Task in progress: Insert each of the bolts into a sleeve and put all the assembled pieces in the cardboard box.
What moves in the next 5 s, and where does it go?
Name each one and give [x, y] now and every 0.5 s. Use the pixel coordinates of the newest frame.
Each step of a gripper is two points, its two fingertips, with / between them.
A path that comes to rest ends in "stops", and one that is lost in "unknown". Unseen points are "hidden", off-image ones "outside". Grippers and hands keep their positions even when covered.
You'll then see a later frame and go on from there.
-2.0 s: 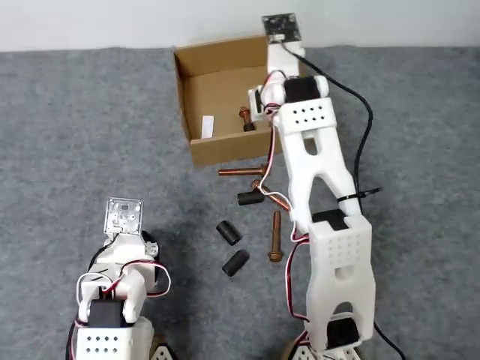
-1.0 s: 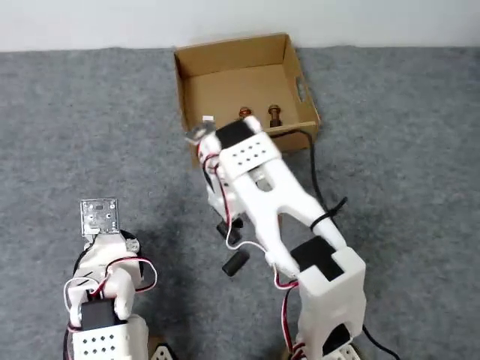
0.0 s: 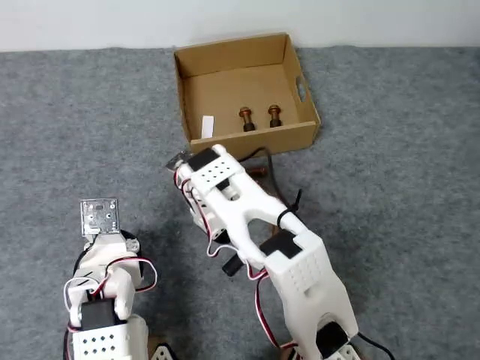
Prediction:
black sleeve: [227, 235] [230, 223] [300, 226] hidden hidden [384, 247] stops
left gripper: [122, 234]/[129, 236] [122, 234]/[129, 236] [123, 234]/[130, 236] [127, 233]/[134, 234] [150, 217]/[157, 218] [175, 196]/[181, 198] [229, 188]/[244, 191] [260, 184]/[282, 186] [264, 185]/[286, 185] [262, 187]/[286, 187] [260, 190]/[284, 190]
right gripper: [221, 239]/[235, 229] [223, 227]/[236, 218] [291, 227]/[306, 224] [342, 243]/[356, 248] [362, 245]/[377, 254] [372, 241]/[390, 254] stops

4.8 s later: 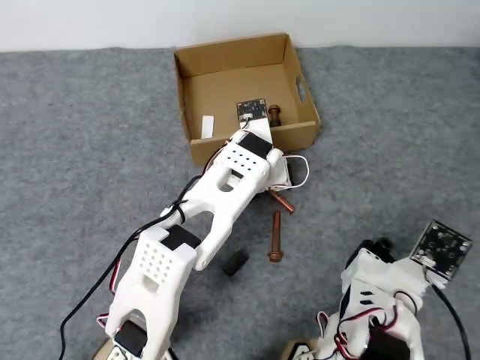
black sleeve: [382, 248] [382, 248] [382, 248] [382, 248] [361, 243] [321, 245] [279, 252] [260, 257] [258, 262] stops
black sleeve: hidden hidden [251, 199] [231, 202] hidden hidden [231, 202] stops
copper bolt: [272, 196] [270, 199] [262, 199] [256, 187] [255, 197] [243, 201] [226, 189] [231, 201] [243, 221] [246, 231] [244, 238]
copper bolt: [276, 237] [276, 237] [270, 238] [263, 239] stops
left gripper: [261, 189]/[285, 187] [258, 192]/[281, 194] [253, 193]/[271, 196] [251, 179]/[262, 181] [249, 184]/[260, 186] [237, 189]/[248, 191] [219, 181]/[231, 184] [222, 196]/[236, 200] [235, 217]/[249, 222] [239, 228]/[252, 234] [238, 238]/[252, 244]
right gripper: [370, 243]/[389, 256] [370, 243]/[389, 256] [370, 243]/[389, 256] [370, 243]/[389, 256] [349, 241]/[369, 250] [311, 246]/[330, 248] [272, 257]/[288, 253] [253, 263]/[269, 256] [251, 267]/[267, 260] stops

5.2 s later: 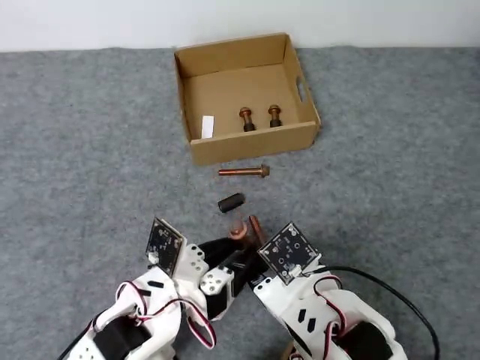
black sleeve: [257, 265] [258, 265] [277, 243] [278, 184] [256, 97] hidden hidden hidden hidden hidden [238, 133]
copper bolt: [244, 241] [254, 253] [278, 235] [279, 178] [256, 91] [241, 104] [236, 124] hidden hidden hidden [236, 127]
left gripper: [238, 241]/[251, 247] [245, 242]/[260, 258] [217, 218]/[226, 225] [174, 218]/[182, 221] [160, 222]/[167, 225] [159, 223]/[166, 225] [159, 223]/[166, 225] [143, 219]/[150, 221] [139, 218]/[145, 220] [126, 215]/[133, 217] [116, 213]/[124, 214]
right gripper: [250, 271]/[265, 262] [251, 271]/[267, 262] [268, 246]/[286, 240] [267, 185]/[288, 181] [246, 98]/[266, 95] [234, 114]/[250, 110] [229, 133]/[246, 128] [219, 132]/[238, 125] [225, 173]/[246, 171] [234, 216]/[254, 217] [234, 246]/[254, 247]

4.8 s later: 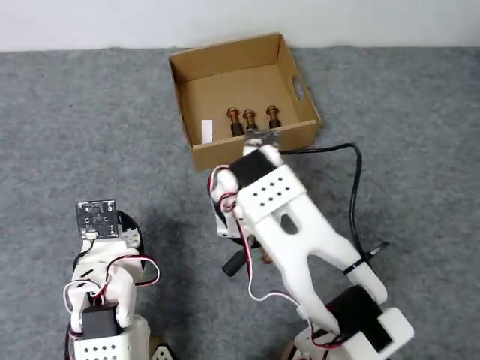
black sleeve: [235, 263] [235, 263] [235, 263] [235, 262] [231, 255] [237, 225] hidden hidden hidden [380, 258] [380, 258]
left gripper: [116, 213]/[124, 214] [116, 213]/[123, 214] [115, 213]/[123, 214] [115, 213]/[123, 214] [115, 213]/[123, 214] [115, 213]/[123, 214] [142, 221]/[149, 223] [154, 222]/[162, 227] [166, 223]/[175, 230] [182, 217]/[192, 226] [214, 180]/[219, 195]
right gripper: [239, 241]/[258, 244] [227, 252]/[249, 252] [216, 262]/[240, 260] [219, 264]/[242, 264] [222, 254]/[239, 255] [229, 220]/[245, 223] [319, 227]/[334, 234] [336, 235]/[352, 244] [354, 243]/[371, 255] [368, 250]/[386, 263] [368, 250]/[386, 263]

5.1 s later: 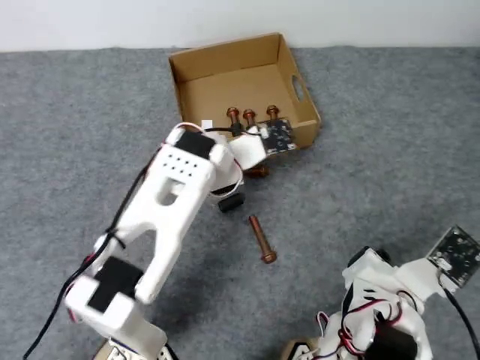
black sleeve: [380, 258] [380, 258] [380, 258] [378, 256] [376, 255] [364, 251] [330, 250] [285, 249] [263, 247] [258, 246] [257, 247]
copper bolt: [245, 172] [245, 172] [245, 172] hidden hidden hidden [231, 182] [236, 188] [244, 197] [251, 205] [252, 211]
left gripper: [221, 173]/[225, 189] [241, 162]/[245, 181] [245, 165]/[247, 179] [250, 151]/[254, 163] [256, 138]/[261, 146] [246, 148]/[252, 155] [233, 170]/[242, 176] [232, 176]/[245, 182] [236, 182]/[250, 188] [242, 193]/[255, 198] [243, 198]/[256, 204]
right gripper: [368, 250]/[386, 263] [368, 250]/[386, 263] [368, 250]/[386, 263] [366, 248]/[385, 262] [364, 247]/[383, 260] [352, 245]/[371, 256] [319, 248]/[339, 254] [276, 249]/[295, 246] [256, 249]/[274, 241] [251, 250]/[268, 241] [250, 251]/[267, 241]

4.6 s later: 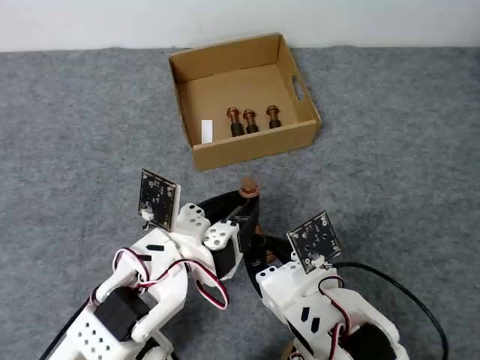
black sleeve: [257, 246] [257, 247] [257, 249] [258, 249] [258, 249] [257, 253] [259, 254] [277, 244] [288, 201] [289, 144] hidden
copper bolt: [252, 207] [253, 212] [253, 216] [256, 221] [257, 218] [255, 244] [259, 249] [278, 238] [289, 195] [291, 137] hidden
left gripper: [243, 196]/[256, 200] [243, 199]/[256, 205] [243, 202]/[256, 209] [245, 206]/[259, 214] [248, 205]/[261, 211] [247, 239]/[260, 248] [236, 232]/[269, 260] [186, 206]/[198, 213] [153, 226]/[161, 229] [146, 233]/[154, 236] [146, 232]/[153, 235]
right gripper: [250, 250]/[267, 241] [250, 251]/[267, 242] [250, 252]/[267, 243] [250, 254]/[267, 244] [250, 253]/[267, 243] [248, 256]/[266, 247] [251, 256]/[269, 246] [267, 243]/[289, 237] [276, 199]/[300, 196] [272, 141]/[295, 138] [261, 135]/[278, 128]

